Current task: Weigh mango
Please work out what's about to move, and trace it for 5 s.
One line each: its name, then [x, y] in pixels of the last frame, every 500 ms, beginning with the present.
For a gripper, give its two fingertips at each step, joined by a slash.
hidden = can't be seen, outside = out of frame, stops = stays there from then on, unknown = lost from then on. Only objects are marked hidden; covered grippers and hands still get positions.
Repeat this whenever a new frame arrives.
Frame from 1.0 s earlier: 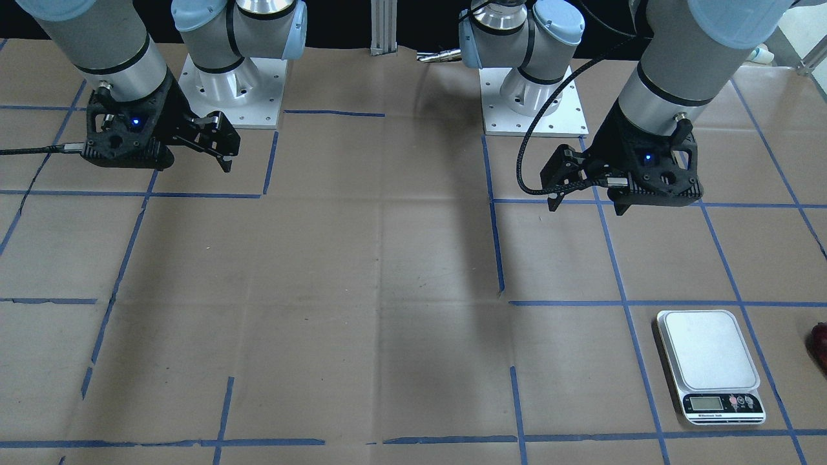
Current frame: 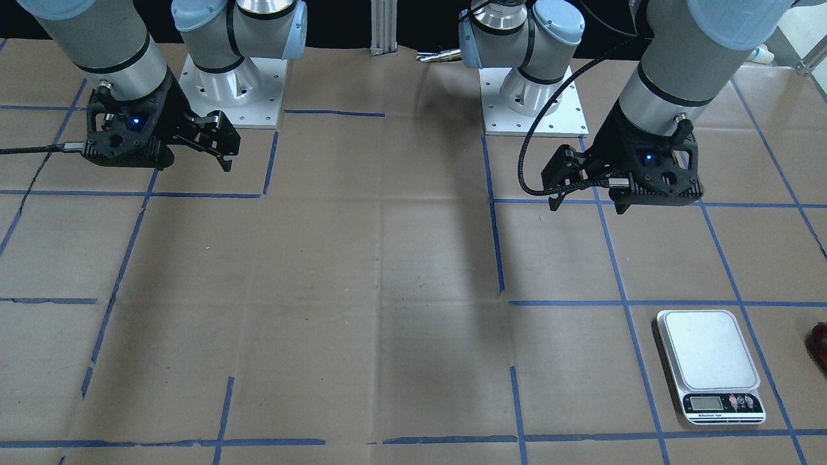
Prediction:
robot's left gripper: [614, 210]/[553, 207] [613, 210]/[553, 207] [616, 211]/[556, 208] [678, 224]/[624, 223] [800, 247]/[753, 256] outside/[815, 302] outside outside/[825, 357] outside/[815, 365] outside/[815, 362] outside/[818, 354]

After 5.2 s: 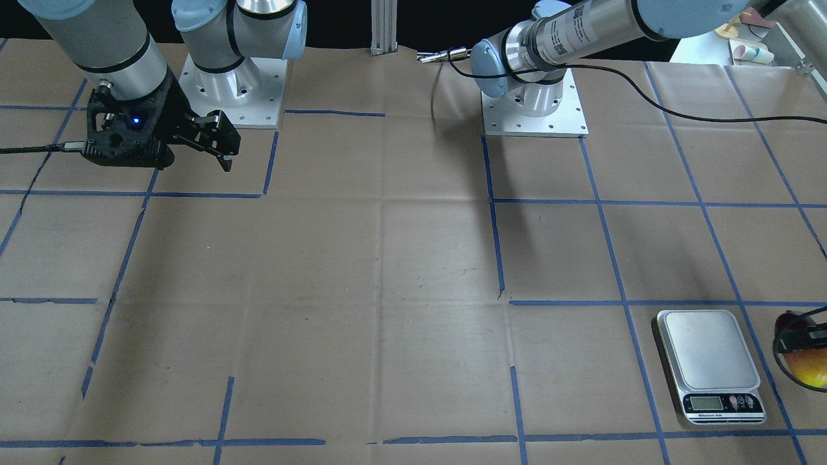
red-yellow mango: [805, 354] [774, 352] [744, 351] [726, 350] [723, 350] stops
robot's left gripper: [814, 345]/[783, 350] [741, 335]/[709, 337] [734, 344]/[702, 345] [738, 350]/[705, 351] [740, 348]/[700, 349] [782, 331]/[729, 333] [752, 297]/[687, 293] [642, 250]/[577, 250] [592, 215]/[529, 218] [584, 185]/[524, 188] [585, 183]/[525, 186]

